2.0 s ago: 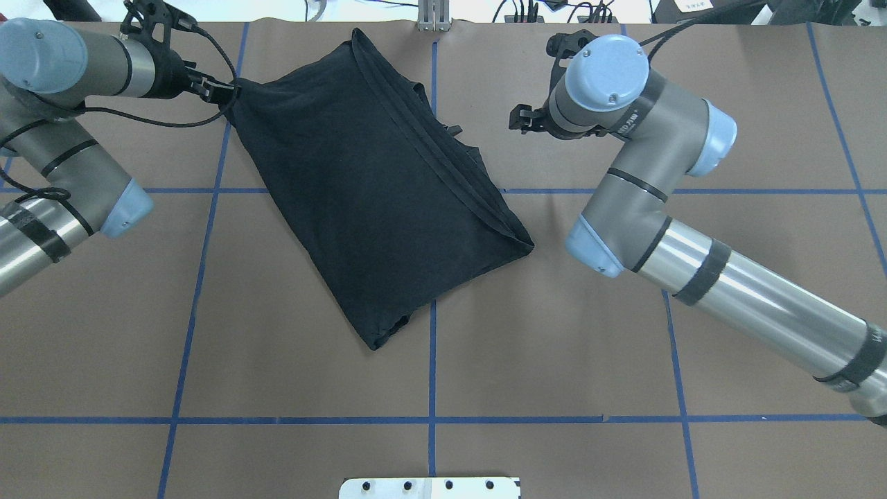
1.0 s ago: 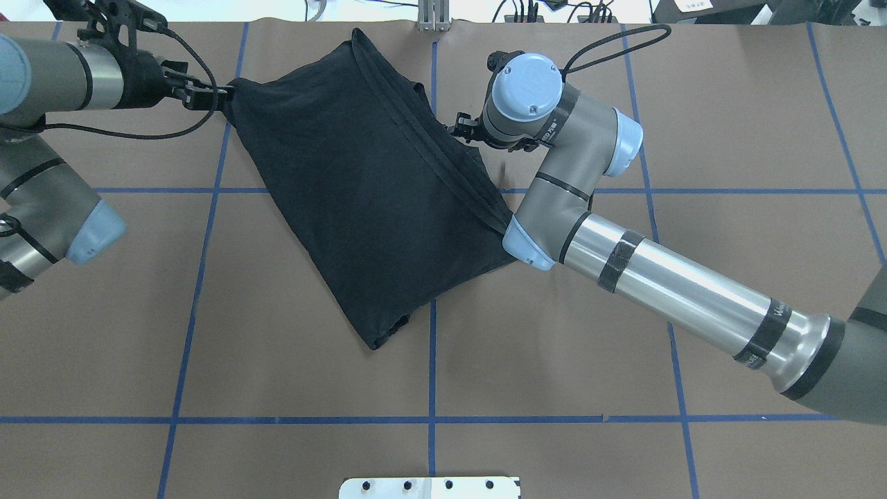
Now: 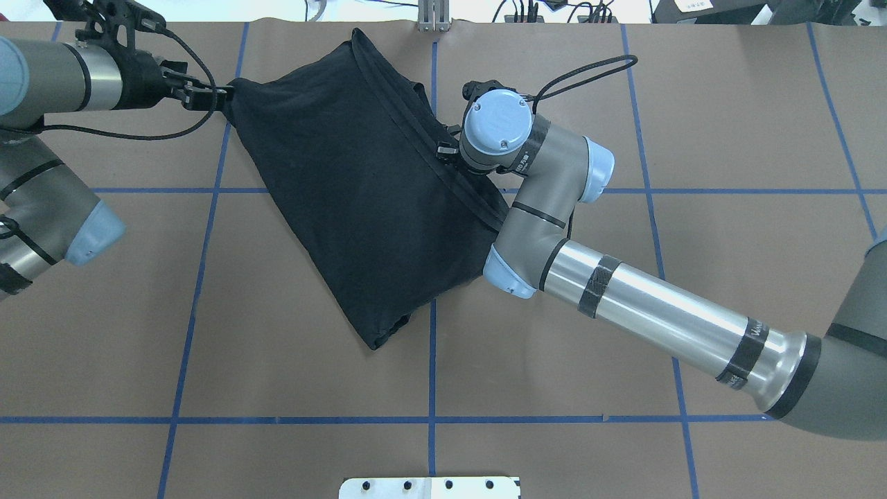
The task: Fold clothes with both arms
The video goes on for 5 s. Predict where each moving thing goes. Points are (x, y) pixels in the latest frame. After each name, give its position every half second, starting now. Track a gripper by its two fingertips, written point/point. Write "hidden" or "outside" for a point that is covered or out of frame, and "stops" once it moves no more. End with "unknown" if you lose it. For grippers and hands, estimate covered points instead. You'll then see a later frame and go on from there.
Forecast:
black garment: (377, 186) (377, 186) (382, 195) (387, 228) (388, 257) (407, 260) (419, 262) stops
robot's left gripper: (188, 69)/(231, 93) (187, 70)/(230, 94) (188, 72)/(231, 96) (189, 78)/(232, 101) (193, 95)/(234, 117) (194, 101)/(235, 121) (196, 106)/(237, 126) (199, 111)/(239, 130) (202, 116)/(242, 134) stops
robot's right gripper: (457, 165)/(484, 169) (469, 167)/(470, 168) (479, 179)/(480, 179) (463, 240)/(464, 240) (464, 290)/(465, 290) (505, 280)/(506, 280) (510, 277)/(526, 278) (482, 271)/(537, 271) (478, 334)/(533, 326) (497, 372)/(535, 358) (514, 385)/(542, 372)

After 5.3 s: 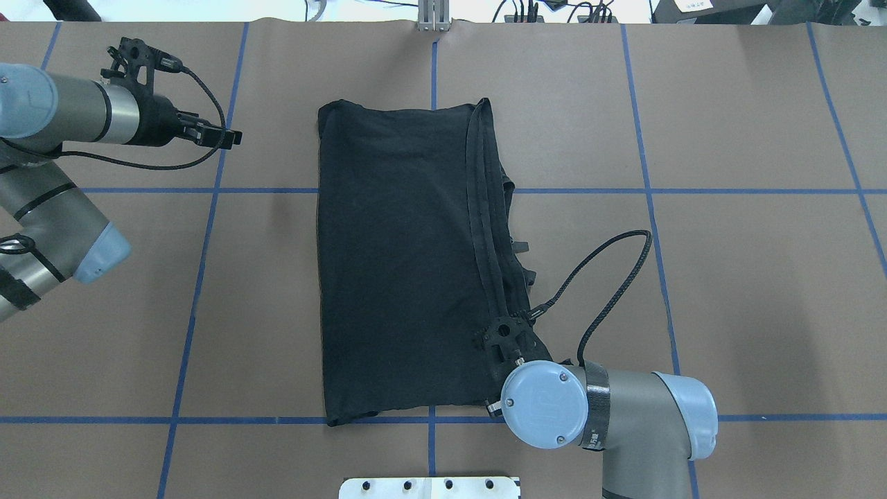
black garment: (419, 262) (419, 262) (422, 267) (426, 272) stops
robot's right gripper: (517, 389)/(539, 378) (526, 382)/(526, 382) (528, 377)/(528, 377) (544, 397)/(544, 397) (540, 421)/(541, 421) (513, 383)/(554, 379) (499, 335)/(552, 327) (507, 333)/(559, 325) (517, 322)/(568, 312) (555, 304)/(607, 292) (552, 277)/(604, 266)

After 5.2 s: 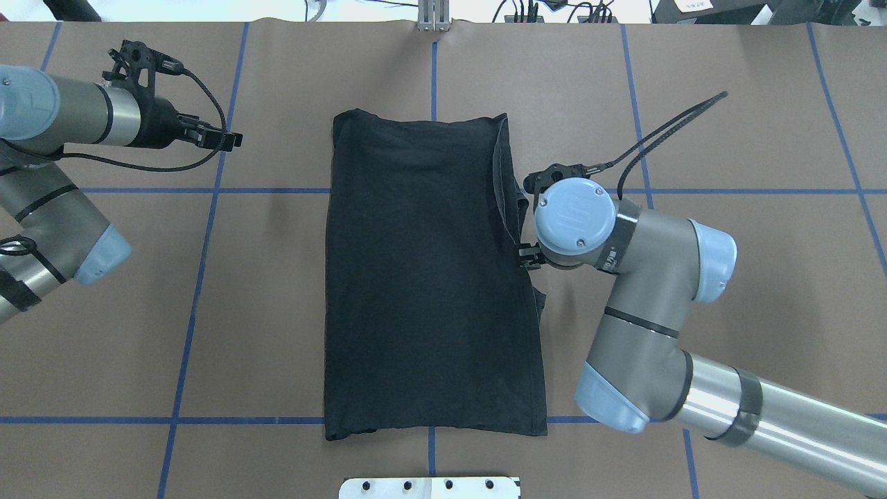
black garment: (431, 276) (431, 276) (431, 276) (450, 266) (463, 259) stops
robot's left gripper: (199, 123)/(239, 141) (201, 126)/(241, 143) (202, 127)/(242, 145) (202, 129)/(242, 146) (204, 131)/(244, 148) (207, 130)/(246, 147) (237, 137)/(280, 148) (312, 218)/(357, 220) (329, 314)/(376, 312) (331, 372)/(379, 368) (347, 386)/(378, 382)
robot's right gripper: (538, 260)/(590, 251) (497, 210)/(547, 203) (495, 201)/(542, 195) (522, 195)/(568, 186) (547, 179)/(594, 169) (578, 188)/(627, 178) (578, 184)/(631, 176) (570, 222)/(628, 223) (573, 280)/(633, 283) (573, 292)/(633, 293) (573, 291)/(633, 292)

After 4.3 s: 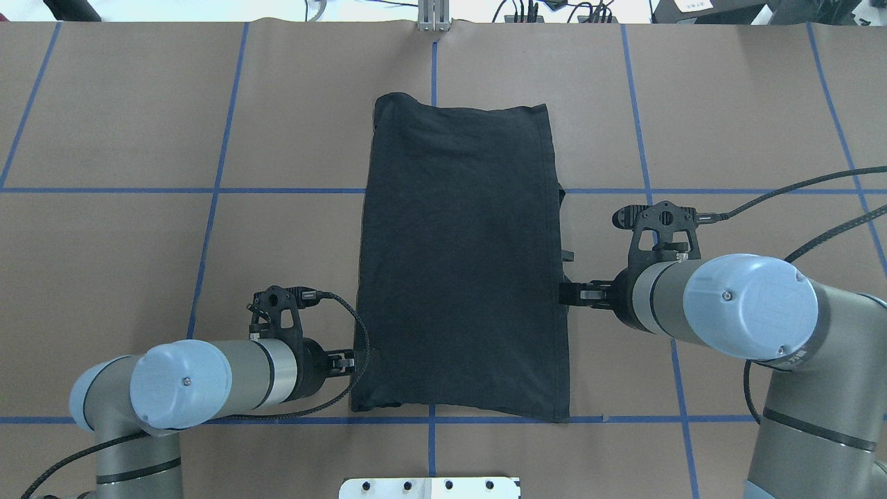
robot's left gripper: (328, 357)/(377, 354) (339, 385)/(381, 380) (351, 387)/(375, 384) (350, 389)/(374, 386) (351, 392)/(376, 389) (353, 392)/(376, 390) (362, 391)/(363, 391) stops
robot's right gripper: (573, 292)/(633, 293) (573, 291)/(634, 292) (572, 291)/(633, 292) (570, 290)/(631, 292) (569, 290)/(629, 292) (568, 290)/(628, 292) (567, 291)/(628, 292) (565, 295)/(626, 296) (548, 322)/(603, 334) (525, 351)/(575, 367) (521, 357)/(566, 372)

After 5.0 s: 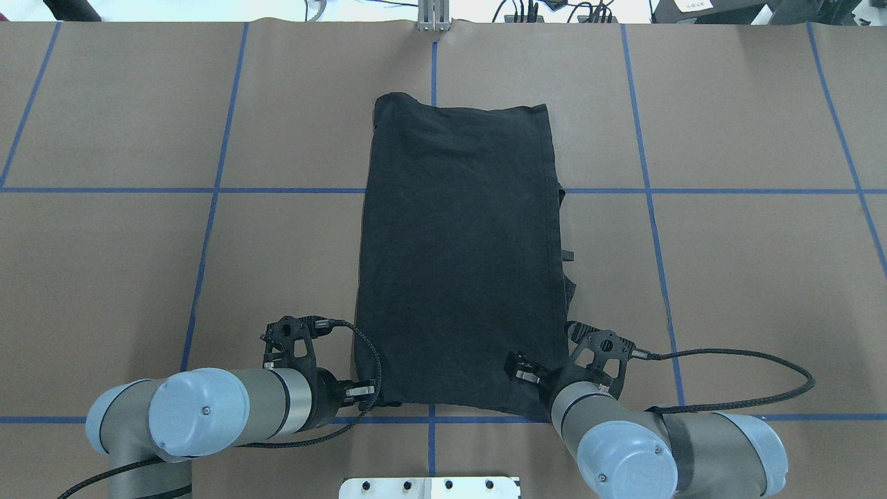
black garment: (463, 259) (463, 259) (463, 259) (463, 258) (463, 257) (461, 275) (459, 297) (457, 318) (458, 285) (460, 265) (463, 260)
robot's left gripper: (368, 389)/(368, 389) (368, 389)/(368, 389) (368, 390)/(369, 390) (368, 390)/(369, 390) (369, 389)/(369, 389) (367, 390)/(368, 390) (356, 408)/(356, 408) (346, 389)/(347, 389) (339, 295)/(339, 295) (353, 232)/(353, 232) (363, 200)/(363, 200)
robot's right gripper: (521, 357)/(566, 373) (522, 364)/(563, 380) (518, 364)/(553, 378) (523, 365)/(529, 367) (525, 360)/(526, 361) (523, 344)/(524, 345) (528, 398)/(529, 399) (519, 393)/(520, 393) (518, 320)/(519, 321) (521, 269)/(523, 270) (529, 245)/(531, 246)

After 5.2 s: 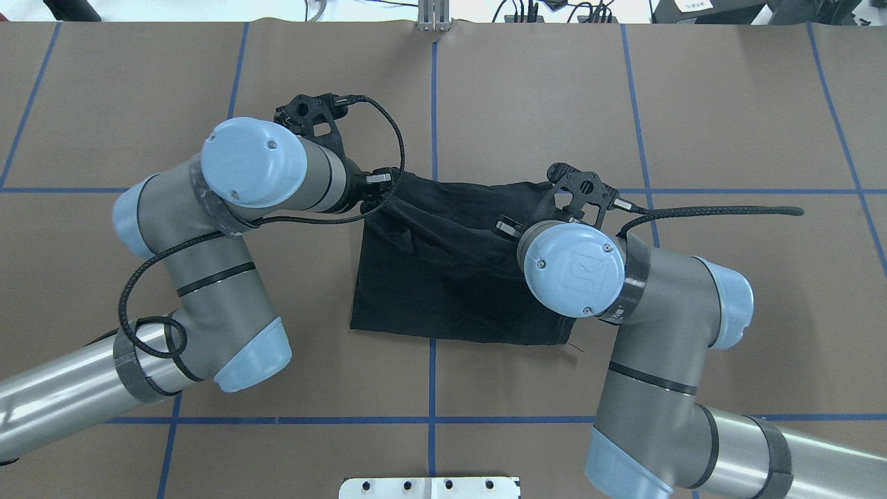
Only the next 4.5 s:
black garment: (464, 259) (464, 254) (466, 249) (468, 245) (470, 241) stops
robot's left gripper: (368, 194)/(368, 194) (381, 183)/(382, 183) (374, 182)/(375, 182) (374, 181)/(374, 181) (373, 177)/(373, 177) (372, 174)/(372, 174) (337, 163)/(372, 162) (277, 146)/(328, 155) (261, 145)/(310, 155) (259, 143)/(309, 153)
robot's right gripper: (529, 239)/(531, 240) (515, 218)/(516, 218) (516, 206)/(517, 206) (521, 200)/(522, 201) (524, 195)/(525, 195) (529, 192)/(531, 192) (516, 175)/(551, 186) (476, 194)/(528, 206) (451, 244)/(480, 249) (458, 223)/(458, 223)

